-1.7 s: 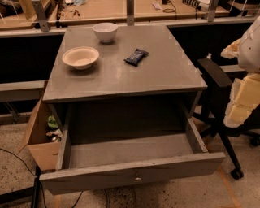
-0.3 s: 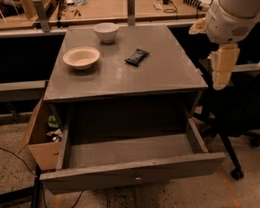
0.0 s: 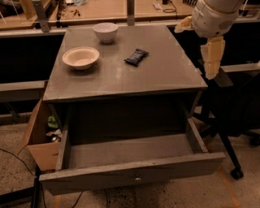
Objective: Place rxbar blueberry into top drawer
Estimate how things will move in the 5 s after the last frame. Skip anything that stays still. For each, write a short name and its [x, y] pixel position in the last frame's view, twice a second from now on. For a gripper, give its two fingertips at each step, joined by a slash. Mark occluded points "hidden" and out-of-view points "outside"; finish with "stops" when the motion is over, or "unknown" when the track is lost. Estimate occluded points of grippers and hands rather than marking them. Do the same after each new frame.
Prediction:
robot gripper: [175, 31]/[210, 78] [174, 21]/[208, 72] [173, 18]/[209, 68] [173, 18]/[211, 65] [167, 25]/[209, 62] [158, 33]/[203, 60] [146, 36]/[191, 57] [137, 38]/[180, 55] [133, 37]/[177, 53] [128, 38]/[168, 51] [125, 44]/[157, 53]

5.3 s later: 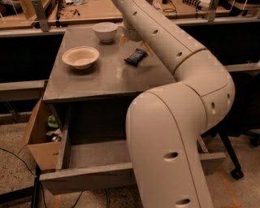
dark blue rxbar snack bar: [136, 57] [136, 57] [136, 57] [135, 57] [132, 56] [135, 53] [139, 50] [145, 57] [149, 64] [145, 70] [140, 88]
robot gripper: [121, 45]/[152, 56] [120, 47]/[147, 58] [120, 50]/[145, 60] [123, 52]/[143, 60] [126, 53]/[139, 58] [129, 50]/[143, 56] [132, 48]/[147, 54] [138, 51]/[152, 60] [141, 58]/[155, 66] [137, 63]/[151, 73] [132, 80]/[146, 91]

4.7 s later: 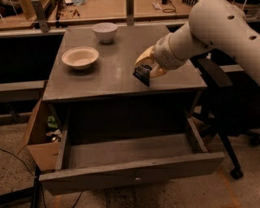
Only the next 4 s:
dark blue rxbar snack bar: [143, 74] [138, 95] [135, 114] [132, 131] [128, 143] [126, 144] [126, 147] [126, 149] [126, 149]
robot gripper: [135, 65]/[149, 76] [130, 87]/[145, 98] [126, 107]/[141, 117] [123, 123]/[139, 132] [120, 136]/[136, 142] [118, 139]/[134, 145] [115, 136]/[141, 147] [118, 130]/[148, 143] [137, 124]/[144, 128]

